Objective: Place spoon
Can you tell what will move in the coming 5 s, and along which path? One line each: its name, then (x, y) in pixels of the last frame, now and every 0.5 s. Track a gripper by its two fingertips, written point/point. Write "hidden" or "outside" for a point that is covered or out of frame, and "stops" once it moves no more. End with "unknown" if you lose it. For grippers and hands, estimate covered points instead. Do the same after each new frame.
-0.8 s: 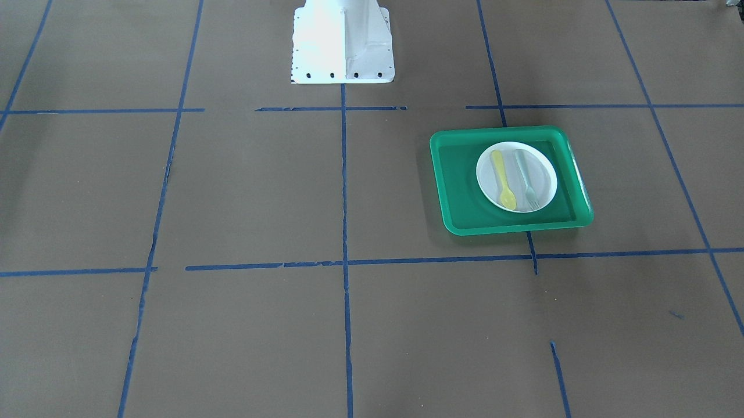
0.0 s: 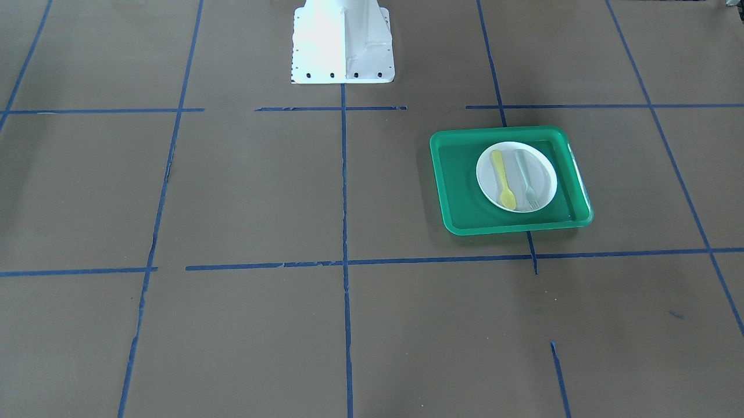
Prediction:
black robot gripper: outside outside (594, 176)/(637, 180) (560, 178)/(591, 182) (525, 181)/(546, 183) (501, 182)/(514, 183) (500, 182)/(513, 183) (500, 182)/(512, 182) (501, 181)/(512, 181) stops

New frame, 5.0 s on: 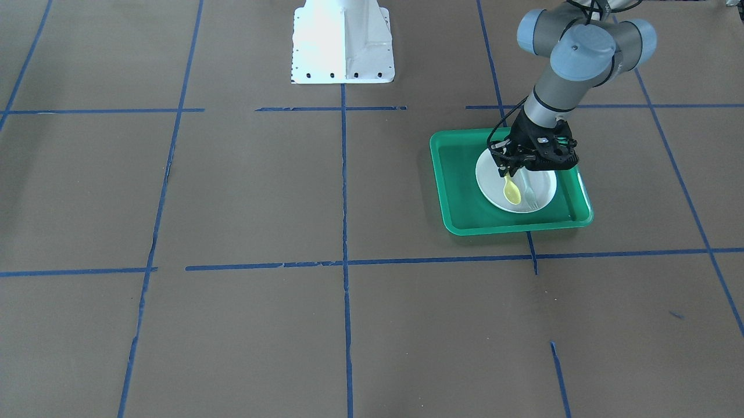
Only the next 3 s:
yellow plastic spoon: (508, 176) (493, 178) (477, 180) (462, 182) stops
black robot gripper: (502, 176)/(512, 176) (485, 175)/(500, 174) (467, 173)/(489, 172) (450, 171)/(478, 170) outside outside outside

